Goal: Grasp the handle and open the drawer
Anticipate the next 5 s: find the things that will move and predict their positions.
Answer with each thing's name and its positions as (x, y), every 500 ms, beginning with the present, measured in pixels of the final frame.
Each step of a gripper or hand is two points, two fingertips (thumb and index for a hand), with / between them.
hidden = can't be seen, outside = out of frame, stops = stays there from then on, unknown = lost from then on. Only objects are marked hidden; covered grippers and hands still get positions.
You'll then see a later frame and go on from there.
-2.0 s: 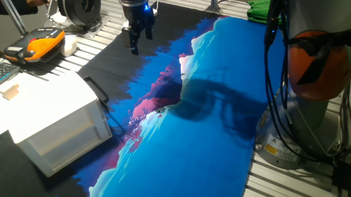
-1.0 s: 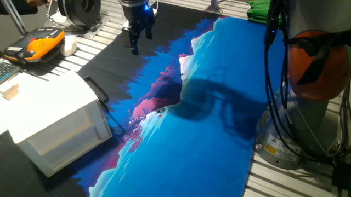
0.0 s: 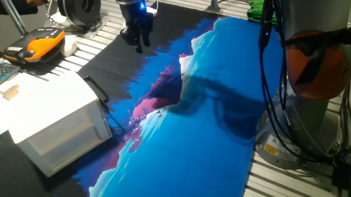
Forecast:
human hand: (39, 1)/(44, 3) (39, 1)/(44, 3) (39, 1)/(44, 3) (39, 1)/(44, 3) (39, 1)/(44, 3) (39, 1)/(44, 3) (39, 1)/(44, 3) (39, 2)/(43, 5) (36, 3)/(42, 6) (34, 4)/(41, 8) (33, 4)/(39, 8)
gripper: (139, 52)/(147, 45) (142, 49)/(144, 48) (143, 49)/(143, 49) (143, 49)/(143, 49) (143, 49)/(143, 49) (142, 50)/(142, 50) (141, 52)/(141, 52) (136, 54)/(136, 54) (132, 61)/(132, 61) (124, 64)/(124, 64) (118, 68)/(118, 68)

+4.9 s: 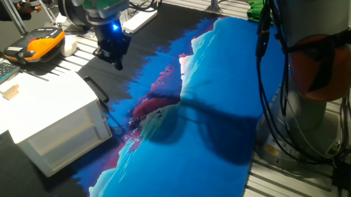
human hand: (33, 4)/(39, 8) (32, 4)/(38, 9) (30, 5)/(36, 10) (29, 5)/(35, 11) (28, 6)/(34, 11) stops
gripper: (118, 68)/(118, 68) (116, 68)/(116, 68) (112, 71)/(112, 71) (108, 73)/(108, 73) (105, 74)/(105, 74) (104, 75)/(104, 75) (100, 76)/(100, 76) (98, 78)/(100, 76) (96, 79)/(102, 76) stops

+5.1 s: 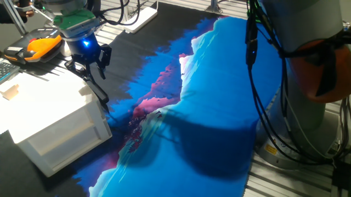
gripper: (94, 81)/(103, 77) (93, 82)/(101, 78) (93, 82)/(101, 79) (93, 83)/(101, 79) (94, 84)/(102, 81) (94, 86)/(102, 82) (94, 86)/(102, 82) (95, 87)/(103, 83) (95, 86)/(102, 83) (98, 86)/(100, 85) (98, 86)/(100, 85)

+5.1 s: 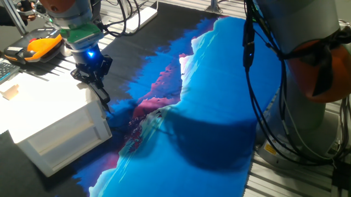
white drawer with black handle: (61, 114) (62, 113) (63, 113) (65, 112) (67, 110) (70, 108) (73, 106) (77, 104) (81, 102) (84, 101) (85, 101)
human hand: (27, 10)/(34, 18) (27, 10)/(34, 17) (27, 9)/(35, 17) (28, 9)/(35, 17) (29, 9)/(36, 16) (30, 9)/(37, 16) (31, 8)/(38, 15) (34, 6)/(39, 14) (39, 2)/(40, 13) stops
gripper: (99, 86)/(100, 85) (99, 86)/(101, 85) (99, 84)/(101, 83) (101, 84)/(103, 84) (103, 83)/(105, 83) (106, 82)/(107, 81) (109, 80)/(110, 79) (112, 78)/(113, 77) (116, 76)/(117, 75) stops

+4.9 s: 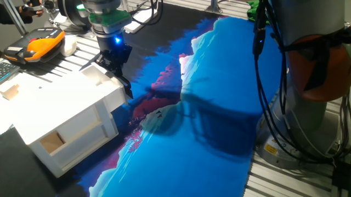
white drawer with black handle: (85, 101) (86, 100) (88, 100) (90, 99) (92, 98) (94, 97) (95, 97) (96, 96) (99, 95) (101, 93) (104, 91)
gripper: (118, 75)/(119, 74) (118, 74)/(120, 74) (119, 74)/(121, 73) (120, 73)/(122, 72) (122, 73)/(124, 72) (125, 72)/(126, 71) (126, 72)/(127, 71) (127, 71)/(128, 70) (129, 71)/(130, 70) (131, 70)/(132, 69) (134, 67)/(135, 66)

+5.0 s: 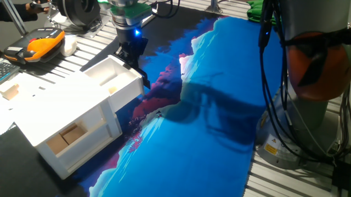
white drawer with black handle: (104, 91) (107, 90) (110, 89) (112, 87) (114, 86) (116, 85) (118, 84) (119, 84) stops
gripper: (134, 67)/(135, 66) (136, 67)/(137, 66) (139, 66)/(140, 65) (140, 64)/(141, 64) (142, 64)/(143, 63) (144, 61)/(145, 60) (145, 61)/(146, 61) (146, 61)/(147, 60) stops

